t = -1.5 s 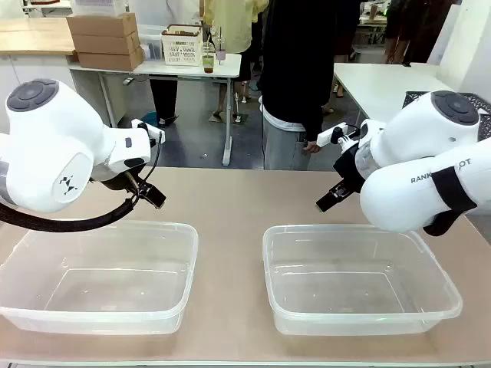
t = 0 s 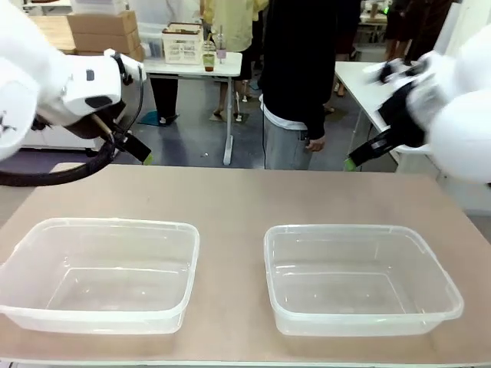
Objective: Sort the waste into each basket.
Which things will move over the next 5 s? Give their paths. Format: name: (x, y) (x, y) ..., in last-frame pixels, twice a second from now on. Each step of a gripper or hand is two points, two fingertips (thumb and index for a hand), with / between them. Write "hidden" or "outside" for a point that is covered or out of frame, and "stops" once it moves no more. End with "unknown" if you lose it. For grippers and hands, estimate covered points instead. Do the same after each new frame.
dark gray perforated basket: hidden hidden (443, 140) (417, 181) (410, 192) stops
crushed black can: hidden hidden (445, 126) (407, 169) (399, 179) hidden hidden hidden hidden hidden hidden
crushed red can: hidden hidden hidden (409, 208) (410, 208) (411, 208) (413, 208) (415, 210) (416, 211) stops
hand on the left: outside outside (238, 165)/(233, 170) (254, 166)/(249, 171) (271, 169)/(265, 175) outside outside outside outside (453, 192)/(428, 205) (443, 198)/(432, 209)
hand on the right: (306, 147)/(314, 152) (361, 132)/(371, 134) (415, 116)/(427, 116) (421, 150)/(436, 150) (421, 161)/(436, 159) outside outside outside outside outside outside
robot's left gripper: (145, 161)/(116, 141) (145, 156)/(116, 138) (85, 107)/(74, 132) (50, 69)/(54, 112) (53, 79)/(53, 119) (23, 126)/(8, 160) outside outside outside (16, 221)/outside (39, 239)/(4, 236)
robot's right gripper: (381, 147)/(349, 161) (391, 141)/(359, 149) (452, 119)/(454, 86) (453, 120)/(461, 79) (455, 123)/(461, 84) (286, 169)/(261, 138) (236, 220)/(199, 212) (224, 237)/(184, 228) (205, 262)/(160, 258) (206, 277)/(160, 271) (198, 275)/(152, 268)

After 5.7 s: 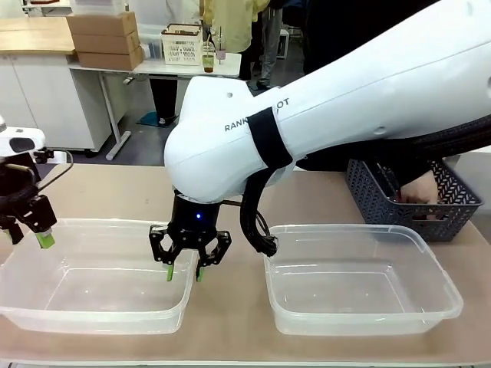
clear plastic bin: (98, 274) (98, 275) (97, 274) (108, 255) (120, 231) (154, 219) (193, 209) (232, 199) (245, 205) (247, 209) (249, 209)
crushed black can: hidden (407, 179) hidden hidden (407, 164) hidden hidden hidden hidden (410, 159) (410, 137)
crushed red can: hidden (390, 169) (394, 172) (393, 172) (390, 171) (387, 169) (383, 166) (379, 163) (384, 168) (390, 170) (393, 172)
crushed red can: hidden (432, 189) (417, 189) (408, 186) (402, 182) (399, 181) (397, 179) (394, 178) (394, 182) (396, 185) (399, 185)
clear plastic cup: hidden (404, 195) (408, 197) (411, 196) (414, 196) (418, 195) (423, 194) (427, 193) (425, 198) stops
hand on the left: (435, 202)/(430, 214) (403, 174)/(391, 185) (411, 176)/(395, 187) (406, 172)/(392, 182) (396, 163)/(384, 174) (392, 160)/(382, 171) (390, 159)/(380, 170) (387, 157)/(378, 169) (409, 167)/(399, 174) (407, 167)/(396, 173) (403, 153)/(398, 160)
hand on the right: outside (428, 173)/(441, 179) outside outside (404, 153)/(413, 175) (403, 164)/(416, 181) (402, 178)/(421, 190) (400, 191)/(426, 198) (408, 174)/(423, 178) (409, 177)/(421, 181) (422, 139)/(422, 146)
robot's left gripper: (35, 249)/(34, 248) (37, 255)/(27, 254) (31, 253)/(29, 252) (22, 244)/(19, 244) (45, 201)/(41, 201) (45, 219)/(42, 219) (114, 180)/(111, 181) (160, 172)/(157, 173) (174, 182)/(171, 183) (174, 186)/(171, 186) (175, 187)/(172, 188)
robot's right gripper: (194, 280)/(171, 279) (187, 281)/(182, 281) (188, 282)/(185, 282) (201, 266)/(198, 265) (240, 229)/(236, 229) (237, 232)/(234, 232) (290, 201)/(287, 201) (324, 208)/(321, 208) (335, 212)/(332, 211) stops

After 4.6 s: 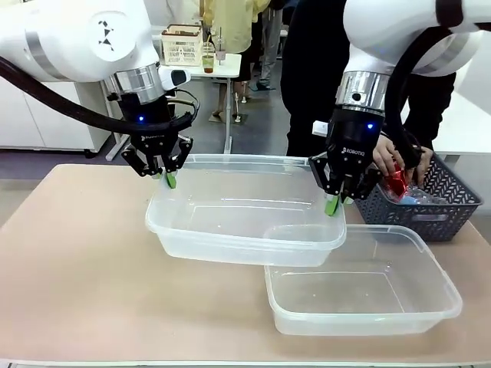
crushed black can: (410, 159) (410, 132) (307, 164) (235, 197) (209, 229) (202, 238) stops
crushed red can: (392, 169) (394, 173) (393, 170) (377, 152) (340, 109) (260, 152) (236, 220) (235, 224) (235, 224) (239, 226) (239, 227)
crushed red can: (397, 185) (400, 186) (399, 186) (399, 186) (400, 186) (403, 186) (361, 141) (293, 99) (270, 181) (256, 210) (256, 211)
hand on the left: (404, 166)/(393, 172) (403, 150)/(400, 157) (314, 161)/(305, 179) (282, 149)/(272, 171) (336, 100)/(331, 119) (274, 112)/(268, 126) (306, 114)/(296, 131) (302, 96)/(294, 124) (269, 170)/(253, 195) (257, 139)/(249, 150) (241, 128)/(239, 152)
hand on the right: (408, 181)/(420, 185) (426, 129)/(422, 136) (398, 152)/(413, 169) (382, 166)/(408, 189) outside (402, 170)/(424, 181) outside outside outside (407, 116)/(407, 126) outside

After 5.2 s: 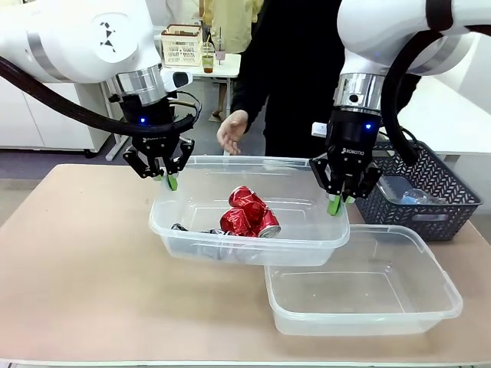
clear plastic bin: (250, 210) (249, 206) (234, 160) (236, 164) (236, 164) (236, 163) (237, 164) (238, 164) (231, 162) (192, 154) (154, 145)
crushed black can: (202, 238) (202, 235) (206, 189) (209, 190) (209, 190) (209, 189) (210, 189) (211, 189) (204, 185) (166, 169) (128, 153)
crushed red can: (239, 227) (239, 223) (228, 176) (229, 179) (229, 179) (231, 179) (231, 179) (232, 179) (225, 176) (187, 163) (149, 151)
crushed red can: (255, 212) (255, 208) (243, 163) (243, 167) (243, 167) (243, 167) (244, 167) (244, 168) (237, 166) (199, 154) (161, 143)
hand on the left: (234, 124)/(236, 153) (189, 131)/(197, 156) (173, 110)/(206, 152) (176, 117)/(205, 157) (176, 117)/(205, 157) (177, 120)/(205, 156) (180, 121)/(205, 157) (184, 122)/(206, 157) (180, 121)/(198, 154) (148, 115)/(155, 137) (116, 109)/(112, 121)
hand on the right: outside (305, 120)/(304, 155) (287, 111)/(269, 153) (286, 119)/(275, 157) (285, 119)/(275, 157) (285, 124)/(275, 157) (285, 125)/(275, 157) (285, 126)/(275, 158) (281, 126)/(270, 158) (257, 122)/(241, 158) (234, 119)/(212, 157)
robot's left gripper: (174, 189)/(172, 189) (175, 184)/(172, 184) (175, 142)/(172, 143) (174, 148)/(172, 149) (177, 146)/(168, 148) (187, 140)/(166, 145) (192, 123)/(158, 132) (194, 124)/(158, 134) (190, 117)/(154, 128) (187, 83)/(141, 113) (178, 97)/(130, 126)
robot's right gripper: (336, 215)/(333, 215) (334, 209)/(331, 209) (307, 167)/(305, 166) (306, 167)/(303, 167) (307, 167)/(303, 166) (318, 147)/(303, 139) (329, 146)/(300, 131) (329, 147)/(298, 132) (331, 146)/(300, 131) (443, 161)/(408, 148) (475, 179)/(436, 172)

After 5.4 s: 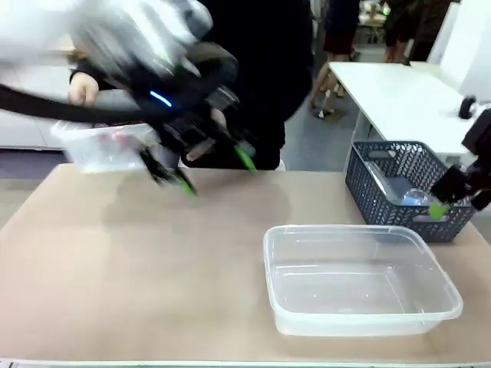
clear plastic bin: (123, 138) (101, 160) (79, 183) (71, 192) stops
clear plastic bin: (359, 279) (359, 279) (359, 279) (360, 279) (362, 279) (363, 278) (362, 277) (337, 250) (282, 221) (255, 215) (255, 215)
crushed black can: (98, 140) hidden hidden hidden (74, 180) (74, 180) (74, 180) hidden (74, 180) stops
crushed red can: (119, 140) (100, 160) (81, 181) (74, 189) (74, 189) (74, 189) (74, 189) hidden (74, 189) stops
crushed red can: (130, 134) (112, 158) (94, 183) (87, 192) stops
water bottle with blue cap: (418, 205) (418, 205) (418, 205) (418, 205) (418, 205) hidden hidden hidden (414, 197) (413, 195) (411, 182)
clear plastic cup: (423, 199) hidden hidden hidden hidden hidden hidden hidden (407, 193) stops
hand on the left: (90, 103)/(78, 107) outside outside outside (203, 127)/(193, 146) (310, 139)/(301, 159) (418, 155)/(408, 175) (409, 168)/(398, 182) (402, 176)/(398, 188) (405, 171)/(404, 186) (409, 168)/(407, 184)
hand on the right: (216, 116)/(189, 157) (244, 136)/(231, 162) (273, 155)/(273, 166) (298, 148)/(299, 155) (321, 122)/(316, 133) (365, 136)/(367, 148) (406, 156)/(419, 168) (408, 157)/(423, 169) (412, 167)/(429, 177) (414, 177)/(438, 192) (412, 169)/(434, 183)
robot's left gripper: (246, 167)/(193, 190) (314, 233)/(260, 253) (301, 265)/(249, 277) (291, 290)/(252, 295) (277, 285)/(254, 289) (277, 286)/(271, 288) (274, 279)/(270, 279) (245, 252)/(240, 252) (177, 205)/(172, 207) (154, 198)/(149, 200) (157, 200)/(152, 201)
robot's right gripper: (474, 210)/(433, 214) (467, 222)/(428, 231) (451, 241)/(415, 251) (452, 267)/(424, 275) (445, 265)/(428, 269) (433, 267)/(428, 268) (431, 271)/(429, 271) (430, 257)/(427, 257) (361, 215)/(359, 214) (337, 212)/(334, 212) (339, 212)/(337, 212)

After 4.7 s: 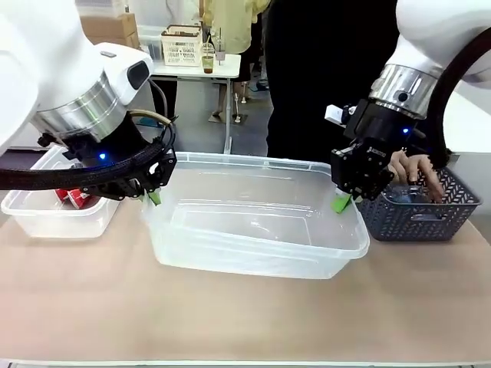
water bottle with blue cap: (413, 194) (410, 174) (407, 155) hidden (228, 167) (215, 198) stops
clear plastic cup: (405, 195) (404, 195) (403, 195) (398, 189) (389, 169) (331, 108) (247, 160) (222, 209) (217, 215) (214, 215) (211, 215)
long clear plastic container: hidden hidden hidden (383, 188) (383, 188) (383, 187) (388, 176) (358, 101) (314, 100) (285, 162) (262, 211)
hand on the left: (407, 166)/(405, 182) (410, 169)/(408, 185) (414, 173)/(410, 188) (328, 115)/(326, 144) (259, 131)/(255, 152) (309, 86)/(312, 102) (244, 151)/(222, 163) (276, 97)/(278, 129) (271, 70)/(282, 100) (220, 93)/(233, 115) (179, 112)/(193, 127)
hand on the right: (413, 180)/(440, 199) (411, 161)/(429, 173) (409, 142)/(418, 147) outside (389, 147)/(404, 169) (360, 101)/(367, 119) (390, 171)/(396, 183) (345, 103)/(346, 126) (301, 75)/(296, 105) (280, 97)/(276, 117) (263, 114)/(259, 126)

